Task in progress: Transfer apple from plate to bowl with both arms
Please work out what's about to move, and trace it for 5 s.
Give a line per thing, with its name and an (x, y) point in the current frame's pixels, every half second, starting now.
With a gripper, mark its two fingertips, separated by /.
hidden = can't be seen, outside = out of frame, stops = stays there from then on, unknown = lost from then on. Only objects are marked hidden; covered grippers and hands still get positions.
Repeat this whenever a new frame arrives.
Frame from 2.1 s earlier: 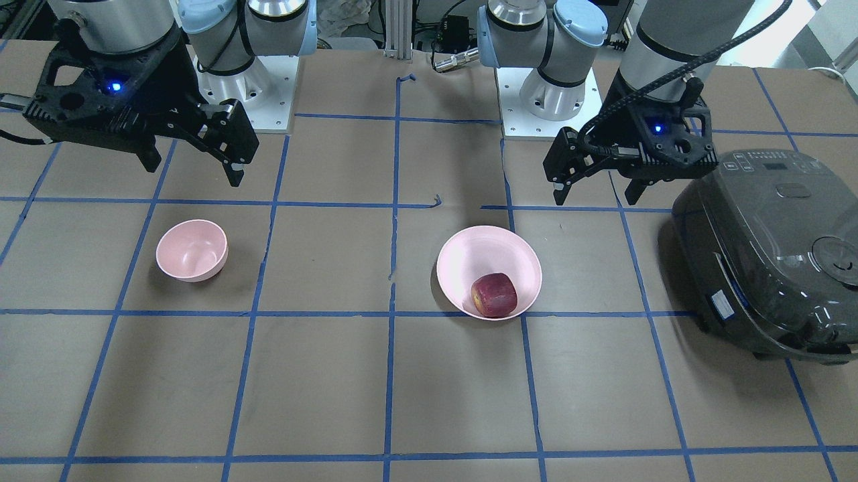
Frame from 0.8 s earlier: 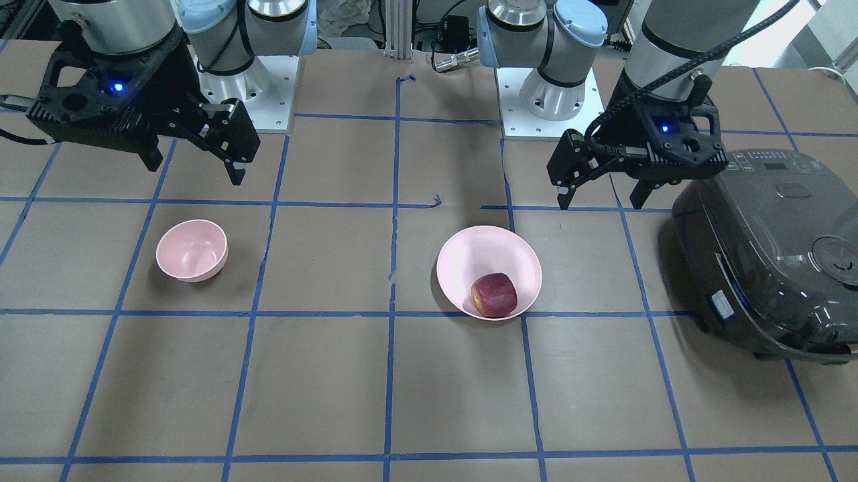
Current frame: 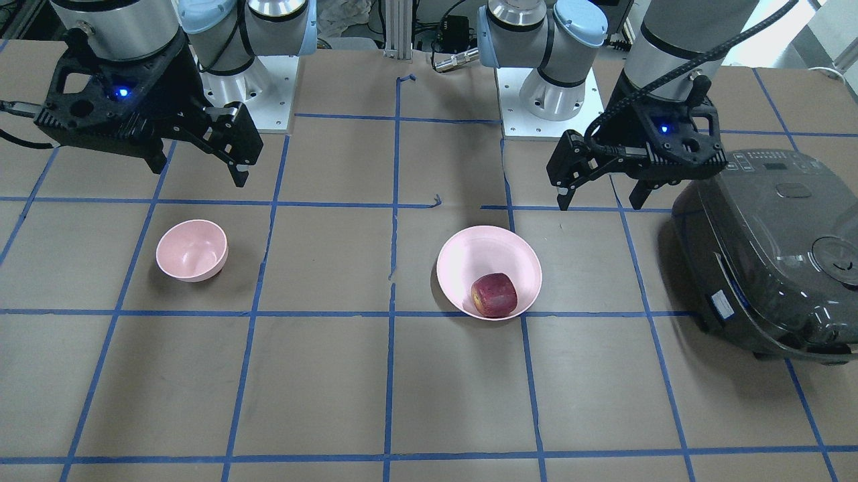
small pink bowl: (192, 250) (192, 250) (192, 250) (192, 250) (192, 250) (192, 250) (192, 250) (192, 250) (196, 250) (204, 251) (232, 258)
robot's left gripper: (632, 206)/(568, 206) (630, 205)/(566, 206) (630, 203)/(566, 203) (629, 206)/(565, 206) (631, 200)/(566, 201) (607, 223)/(549, 227) (550, 265)/(503, 277) (520, 284)/(477, 300) (514, 293)/(473, 308) (513, 298)/(483, 308) (519, 296)/(486, 305)
robot's right gripper: (240, 180)/(165, 168) (239, 180)/(165, 168) (240, 180)/(165, 168) (243, 180)/(169, 168) (241, 180)/(168, 168) (233, 190)/(161, 179) (188, 248)/(128, 240) (189, 256)/(145, 249) (191, 254)/(162, 250) (185, 253)/(167, 251) (176, 257)/(173, 257)

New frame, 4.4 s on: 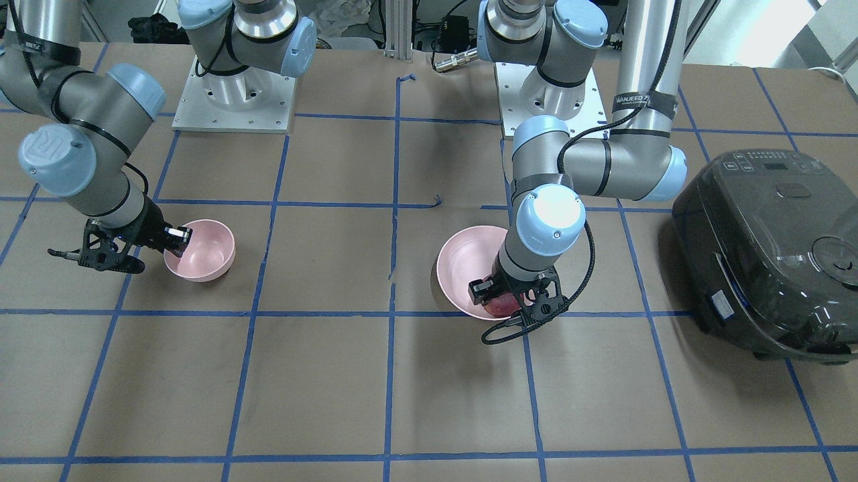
red apple: (497, 297) (495, 296) (492, 295) (480, 292) (459, 286) (438, 280) (397, 268) (353, 257) (335, 256) (330, 260) (326, 264)
small pink bowl: (200, 250) (228, 257) (257, 263) (280, 266) (297, 264) (315, 263) (324, 262) stops
robot's left gripper: (513, 297)/(483, 309) (519, 296)/(486, 306) (514, 296)/(478, 303) (505, 293)/(467, 298) (506, 283)/(468, 286) (479, 280)/(442, 284) (409, 268)/(372, 273) (362, 259)/(326, 263) (347, 255)/(312, 259) (353, 256)/(305, 260) (373, 264)/(321, 264)
robot's right gripper: (185, 253)/(168, 251) (175, 256)/(172, 255) (210, 263)/(207, 262) (282, 257)/(280, 256) (302, 255)/(299, 254) (302, 249)/(266, 241) (297, 176)/(233, 165) (289, 163)/(219, 154) (271, 175)/(199, 165) (254, 178)/(181, 169) (248, 176)/(174, 168)

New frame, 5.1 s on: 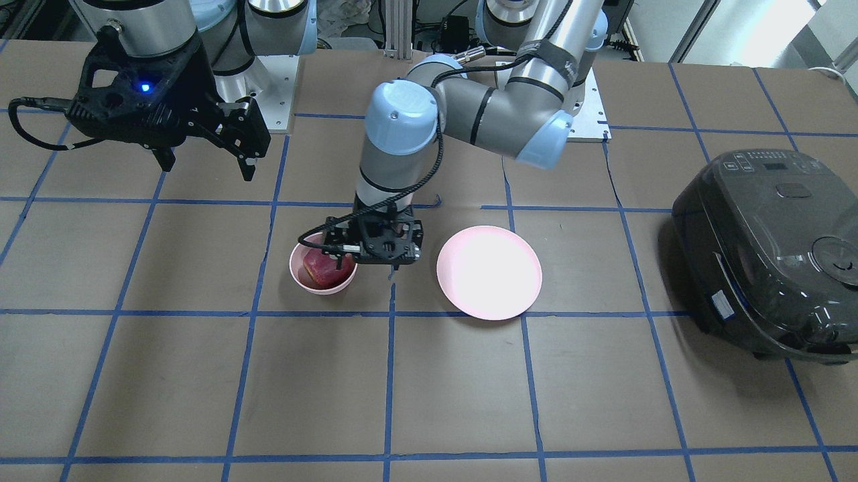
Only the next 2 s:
robot's left gripper: (392, 271)/(340, 270) (521, 284)/(468, 284) (610, 208)/(551, 212) (624, 176)/(562, 180) (622, 176)/(561, 180)

